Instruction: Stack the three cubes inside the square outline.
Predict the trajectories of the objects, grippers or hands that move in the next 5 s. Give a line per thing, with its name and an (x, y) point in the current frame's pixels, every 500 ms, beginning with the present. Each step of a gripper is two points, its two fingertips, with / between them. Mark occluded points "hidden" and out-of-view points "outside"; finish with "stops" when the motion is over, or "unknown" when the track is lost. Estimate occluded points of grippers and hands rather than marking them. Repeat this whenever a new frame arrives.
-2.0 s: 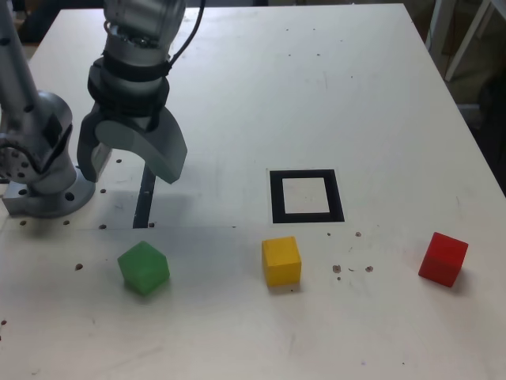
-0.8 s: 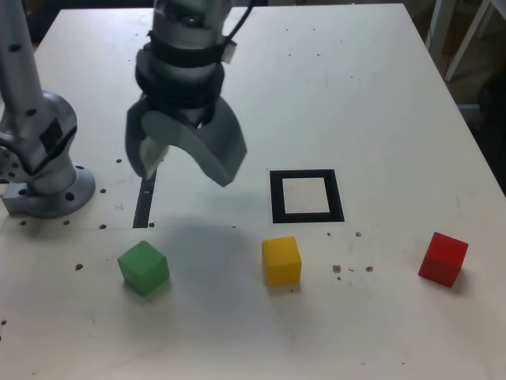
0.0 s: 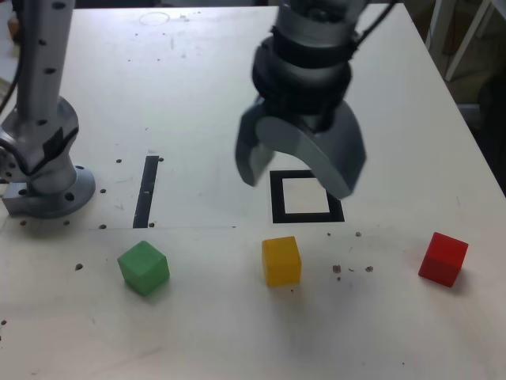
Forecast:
red cube: (444, 260) (444, 260) (444, 260) (444, 260) (444, 260) (442, 260) (408, 218) (374, 176) (337, 167) (313, 171) (309, 180)
gripper: (335, 209)/(259, 174) (422, 229)/(338, 197) (463, 257)/(379, 227) (481, 282)/(401, 253) (455, 284)/(413, 268) (442, 280)/(416, 270) (430, 267)/(404, 258) (385, 209)/(359, 202) (346, 177)/(322, 175) (318, 187)/(295, 186) (314, 194)/(292, 194)

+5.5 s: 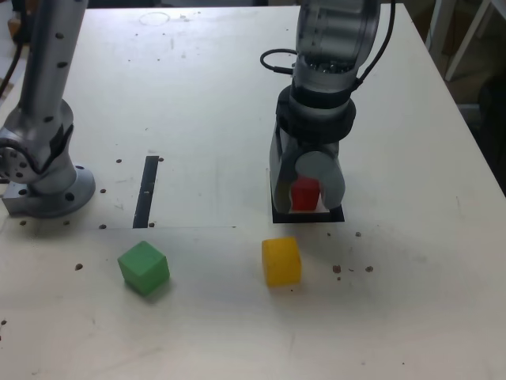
yellow cube: (281, 261) (281, 261) (281, 261) (281, 261) (281, 261) (279, 261) (273, 261) (273, 233) (284, 163) (299, 155) (305, 160)
gripper: (323, 205)/(290, 204) (351, 201)/(284, 199) (344, 176)/(271, 172) (326, 214)/(247, 212) (317, 270)/(243, 265) (283, 289)/(248, 285) (273, 288)/(250, 286) (266, 264)/(243, 262) (287, 183)/(264, 180) (305, 177)/(284, 173) (315, 187)/(294, 183)

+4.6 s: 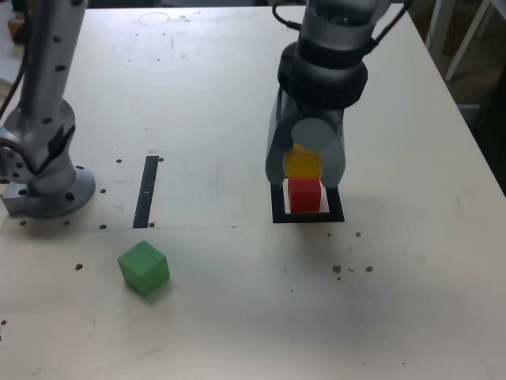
yellow cube: (303, 156) (306, 161) (307, 165) stops
green cube: (144, 268) (144, 268) (144, 268) (144, 268) (144, 268) (144, 268) (144, 268) hidden hidden hidden (158, 234)
gripper: (308, 180)/(287, 177) (314, 187)/(293, 183) (356, 194)/(286, 180) (348, 170)/(274, 159) (288, 186)/(208, 172) (206, 235)/(138, 193) (164, 275)/(109, 223) (154, 303)/(116, 265) (143, 284)/(124, 266) (144, 283)/(126, 266) (158, 267)/(139, 250)

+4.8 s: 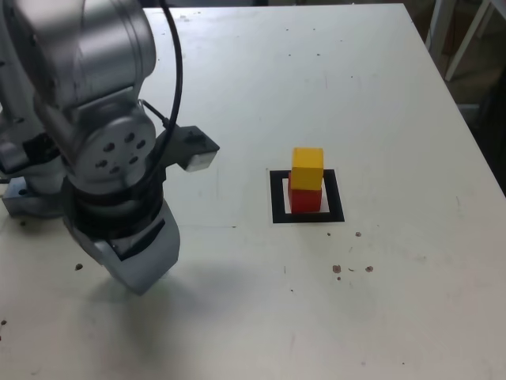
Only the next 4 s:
green cube: (141, 258) (185, 197) (247, 150) (289, 142) (299, 142) (307, 146) stops
gripper: (145, 276)/(127, 260) (193, 227)/(169, 214) (258, 167)/(233, 160) (300, 156)/(276, 151) (312, 154)/(288, 149) (365, 161)/(289, 146) (359, 156)/(283, 141) (282, 128)/(207, 114) (206, 156)/(135, 144)

